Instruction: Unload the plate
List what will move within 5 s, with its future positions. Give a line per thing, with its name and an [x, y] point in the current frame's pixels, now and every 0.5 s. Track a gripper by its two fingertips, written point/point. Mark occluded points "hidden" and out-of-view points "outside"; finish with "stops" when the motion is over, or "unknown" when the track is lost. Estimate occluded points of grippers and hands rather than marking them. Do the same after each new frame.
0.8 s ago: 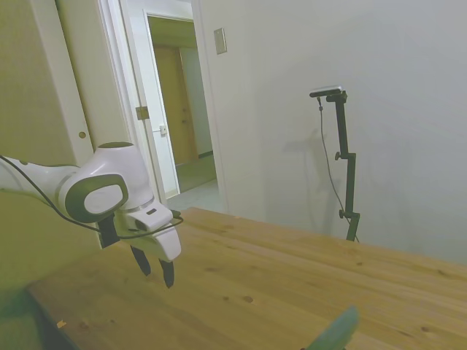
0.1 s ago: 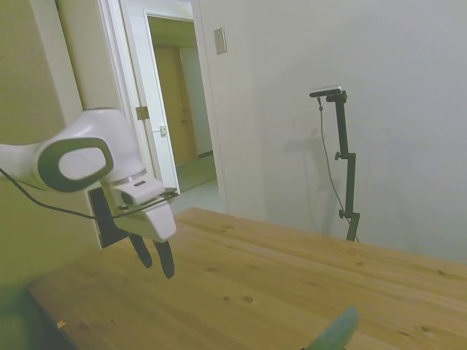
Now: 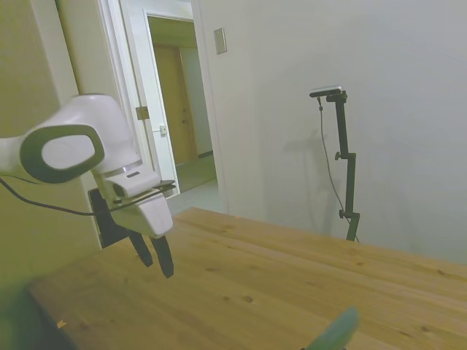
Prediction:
green plate: [320, 347] [320, 347] [320, 347] [320, 347] [320, 347] [320, 347] [320, 347] [317, 346] [308, 339] [300, 332] [294, 279]
gripper: [169, 273]/[150, 263] [224, 285]/[201, 269] [276, 272]/[246, 258] [311, 303]/[273, 286] [353, 342]/[308, 321] [353, 341]/[309, 324] [350, 343]/[307, 327] [339, 338]/[313, 329] [329, 332]/[322, 330] [328, 327]/[328, 327] [329, 274]/[329, 274]

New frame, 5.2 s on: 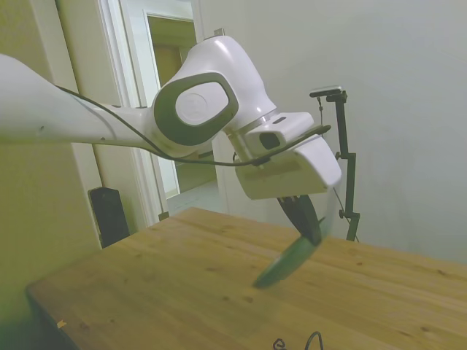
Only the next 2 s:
green plate: [291, 254] [273, 240] [261, 256] [262, 268] [262, 273]
gripper: [317, 241]/[317, 241] [293, 231]/[293, 231] [284, 267]/[284, 267] [288, 288]/[288, 288] [288, 282]/[288, 282]

